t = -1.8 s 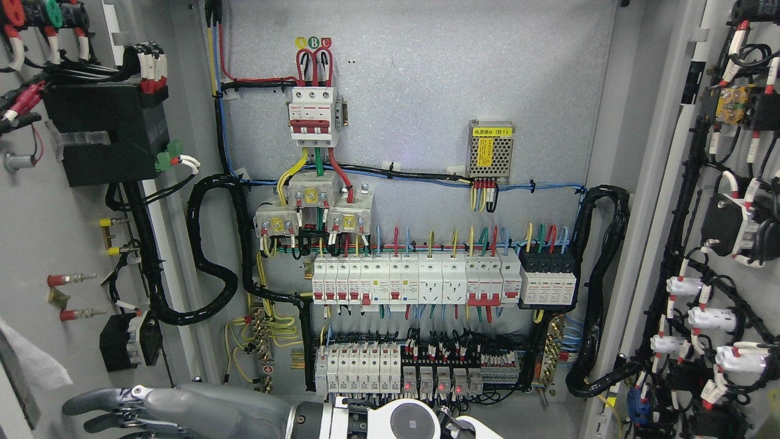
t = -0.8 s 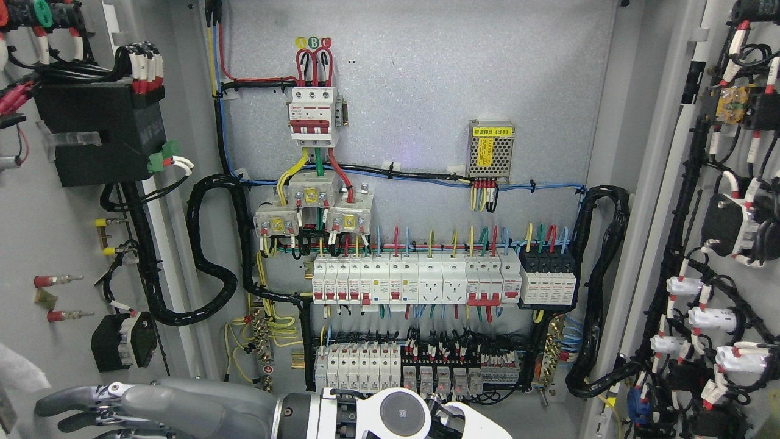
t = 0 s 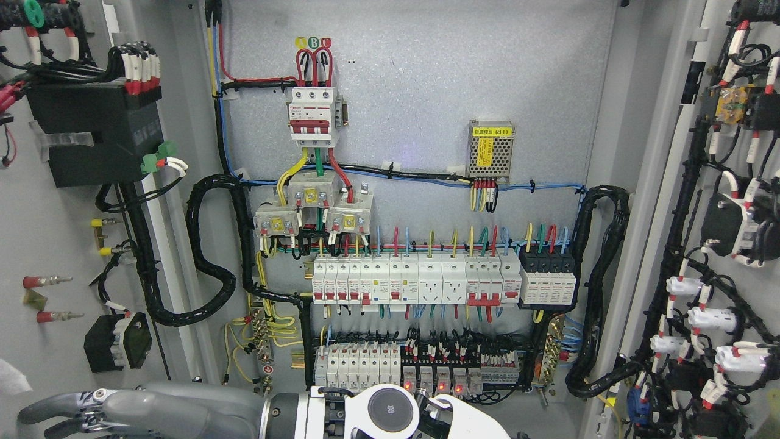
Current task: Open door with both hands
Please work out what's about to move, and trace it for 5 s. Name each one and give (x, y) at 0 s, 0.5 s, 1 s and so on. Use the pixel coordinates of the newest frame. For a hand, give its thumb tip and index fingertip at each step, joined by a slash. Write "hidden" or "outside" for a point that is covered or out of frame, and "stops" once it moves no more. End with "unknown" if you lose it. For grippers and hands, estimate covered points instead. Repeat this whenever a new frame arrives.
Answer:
right robot hand: (17, 417)/(44, 433) (11, 423)/(34, 438) (9, 428)/(32, 438) (9, 431)/(32, 438) (24, 428)/(47, 437) (82, 416)/(103, 434) (177, 397)/(196, 428) (309, 399)/(318, 423) (395, 404)/(397, 421) outside outside

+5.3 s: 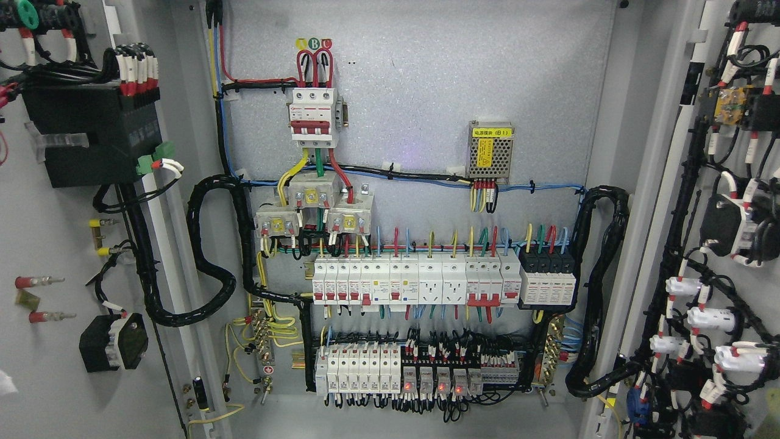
grey cabinet door with black meter box: (77, 224) (77, 224) (76, 225) (71, 226) (66, 228) (61, 229) (58, 231) stops

